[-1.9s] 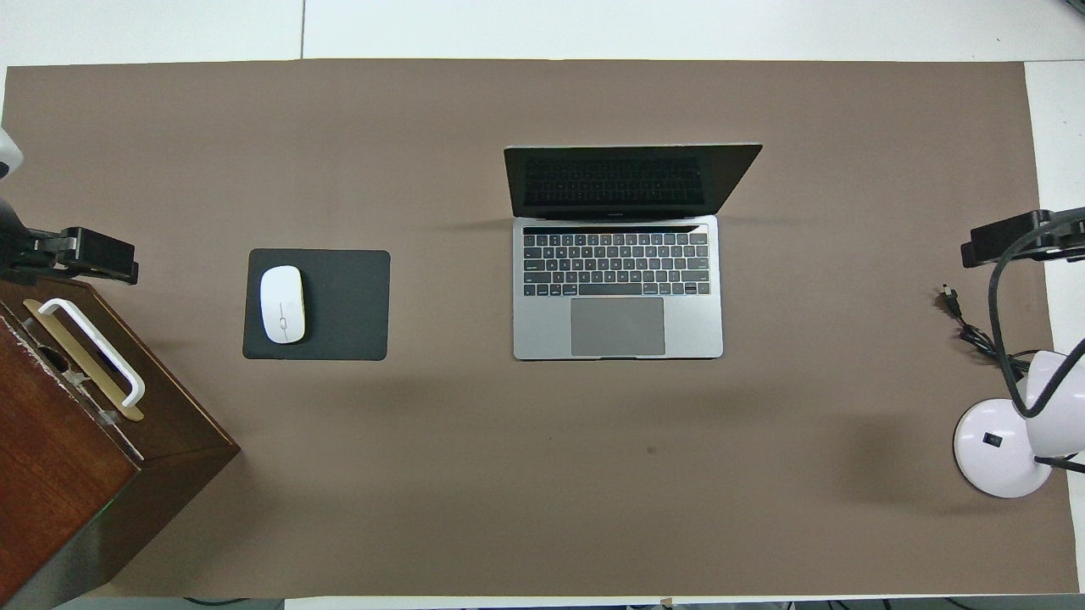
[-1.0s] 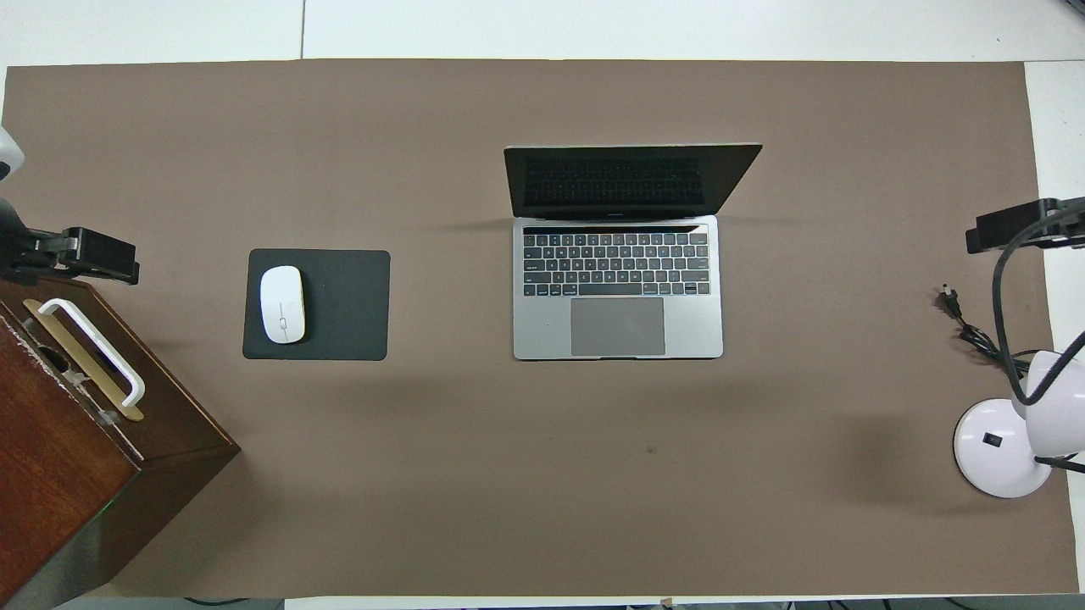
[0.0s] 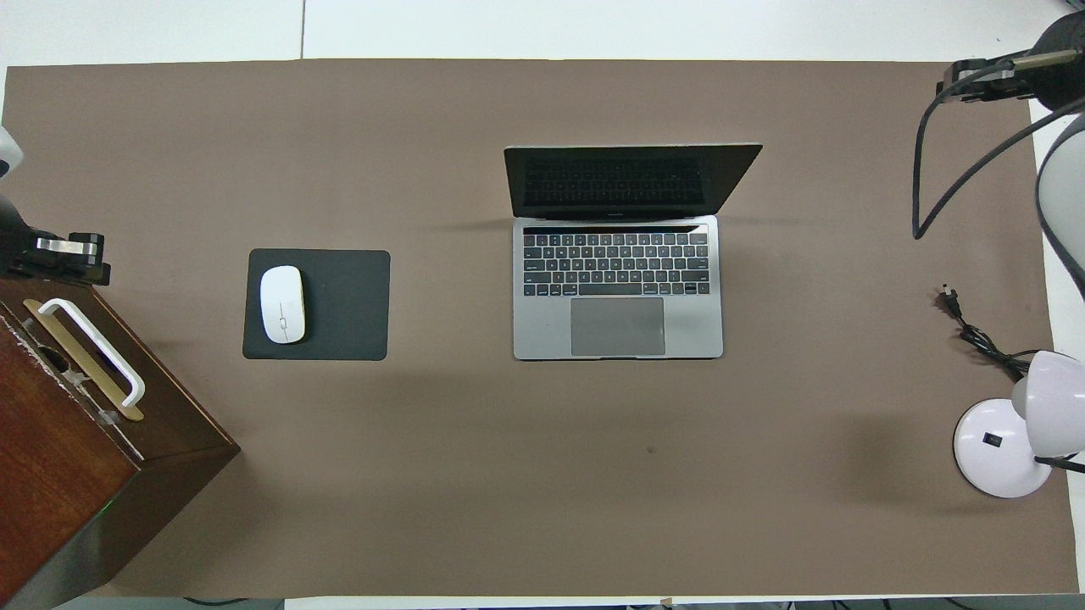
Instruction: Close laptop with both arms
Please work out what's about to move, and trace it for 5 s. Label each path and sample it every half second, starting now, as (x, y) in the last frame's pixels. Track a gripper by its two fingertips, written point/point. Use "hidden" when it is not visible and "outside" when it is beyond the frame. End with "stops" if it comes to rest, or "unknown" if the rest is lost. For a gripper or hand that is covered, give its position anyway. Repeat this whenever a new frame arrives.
silver laptop: (624, 251) (624, 251) (624, 251) (624, 251) (624, 251) (624, 251) (624, 251) (624, 252) (623, 261) (621, 280) (621, 285)
robot's left gripper: (101, 273)/(84, 274) (124, 236)/(123, 236) (237, 230)/(236, 230) (353, 262)/(352, 262) (462, 295)/(461, 295) (513, 306)/(512, 306) (539, 322)/(539, 322) (540, 330)/(539, 329) (537, 331)/(537, 331) (531, 333)/(530, 332) (526, 335)/(525, 334)
robot's right gripper: (970, 87)/(941, 89) (884, 38)/(883, 39) (757, 15)/(757, 15) (647, 60)/(646, 60) (650, 94)/(650, 94) (657, 105)/(657, 106) (665, 114)/(664, 115) (665, 124)/(664, 124) (661, 151)/(660, 151) (654, 199)/(654, 199) (647, 238)/(646, 238)

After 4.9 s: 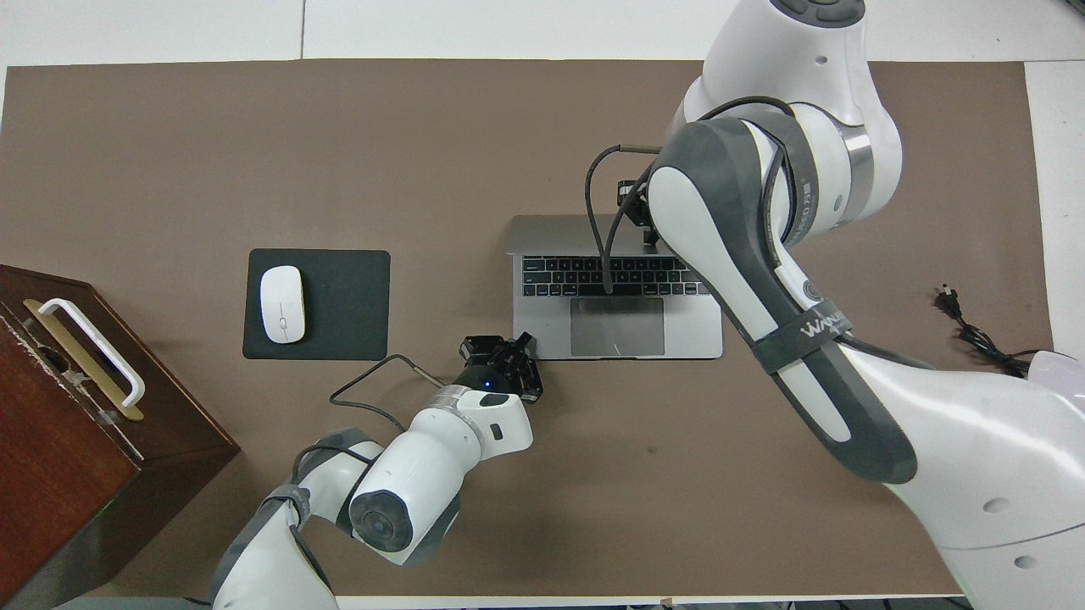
robot's left gripper: (526, 334)/(526, 334) (524, 335)/(523, 335) (524, 336)/(523, 335) (524, 336)/(523, 335) (524, 336)/(523, 335) (524, 336)/(523, 335) (523, 335)/(523, 335) (505, 327)/(504, 327) (457, 349)/(456, 349) (327, 348)/(325, 347) (216, 314)/(149, 306)
robot's right gripper: (650, 234)/(649, 234) (643, 257)/(643, 257) (643, 267)/(643, 267) (637, 279)/(636, 279) (634, 283)/(634, 283) (634, 276)/(633, 276) (702, 169)/(678, 165) (867, 124)/(803, 135) (936, 150)/(851, 162) (977, 168)/(881, 168) (1020, 160)/(918, 158)

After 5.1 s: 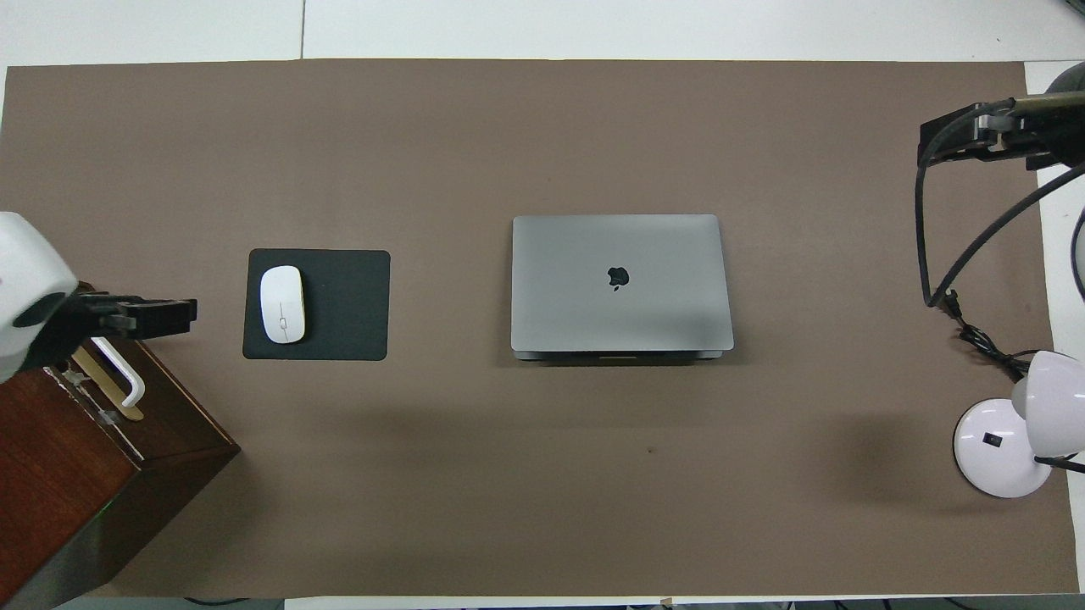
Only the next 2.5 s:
robot's left gripper: (186, 306)/(105, 301) (73, 253)/outside (69, 254)/outside (133, 240)/(39, 238) (134, 238)/(42, 237) (125, 235)/(32, 235)
robot's right gripper: (1029, 157)/(927, 155) outside/(983, 145) outside/(988, 192) outside/(997, 218) outside/(992, 223) (1063, 258)/(966, 261)

